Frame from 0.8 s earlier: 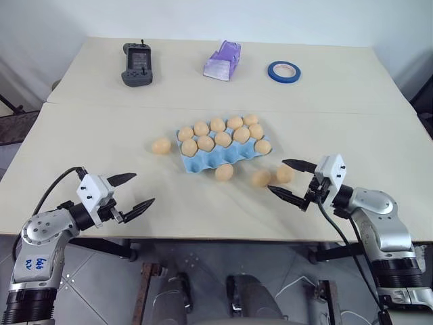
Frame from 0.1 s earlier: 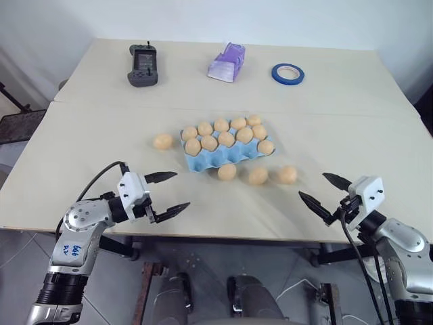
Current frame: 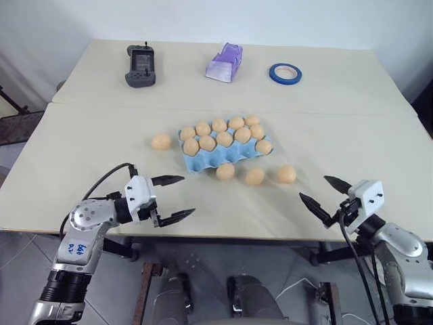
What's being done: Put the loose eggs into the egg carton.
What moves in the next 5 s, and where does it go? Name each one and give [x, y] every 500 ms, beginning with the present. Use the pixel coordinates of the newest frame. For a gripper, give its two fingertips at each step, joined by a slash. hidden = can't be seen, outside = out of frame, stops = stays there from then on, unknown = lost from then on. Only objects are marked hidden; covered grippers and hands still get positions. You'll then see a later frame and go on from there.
brown egg: [286, 175] [286, 174] [286, 171] [242, 146] [249, 149] stops
brown egg: [254, 177] [254, 177] [257, 177] [258, 178] [259, 179] [258, 179] [257, 178] [254, 177] [236, 158] [231, 152] [231, 153]
left gripper: [185, 178]/[196, 209] [189, 178]/[199, 209] [183, 177]/[195, 209] [176, 175]/[190, 204] [177, 174]/[191, 202] [178, 175]/[192, 204] [179, 176]/[192, 205] [179, 177]/[192, 206] [174, 176]/[189, 203] [172, 176]/[187, 202] [170, 170]/[185, 197]
right gripper: [323, 176]/[299, 193] [298, 162]/[275, 177] [291, 164]/[273, 171] [247, 133]/[231, 150] [277, 144]/[256, 164] [269, 152]/[251, 171] [261, 161]/[246, 178] [253, 167]/[242, 181] [238, 142]/[223, 161] [259, 143]/[242, 166] [309, 169]/[289, 191]

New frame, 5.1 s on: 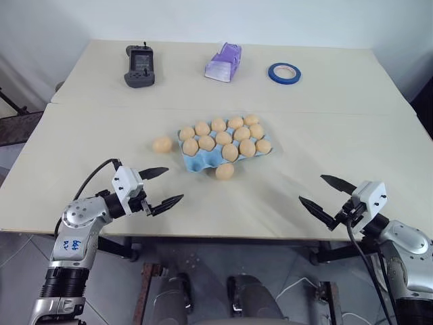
brown egg: [225, 171] [226, 171] [222, 175] [218, 164] [212, 151] [212, 155] [213, 156] [217, 156] stops
brown egg: [162, 144] [164, 144] [162, 144] [160, 145] [160, 145] [160, 145] [161, 144] [165, 143] [172, 143] [182, 143] [197, 150]
left gripper: [169, 169]/[184, 195] [170, 168]/[185, 194] [168, 174]/[184, 200] [167, 175]/[183, 201] [163, 175]/[179, 201] [153, 175]/[171, 200] [145, 164]/[165, 185] [146, 137]/[169, 150] [158, 133]/[179, 144] [173, 135]/[190, 146] [192, 145]/[206, 156]
right gripper: [320, 175]/[298, 196] [267, 165]/[251, 188] [225, 167]/[210, 187] [225, 159]/[211, 173] [232, 149]/[219, 164] [262, 154]/[248, 177] [273, 160]/[260, 187] [265, 157]/[251, 184] [263, 157]/[248, 184] stops

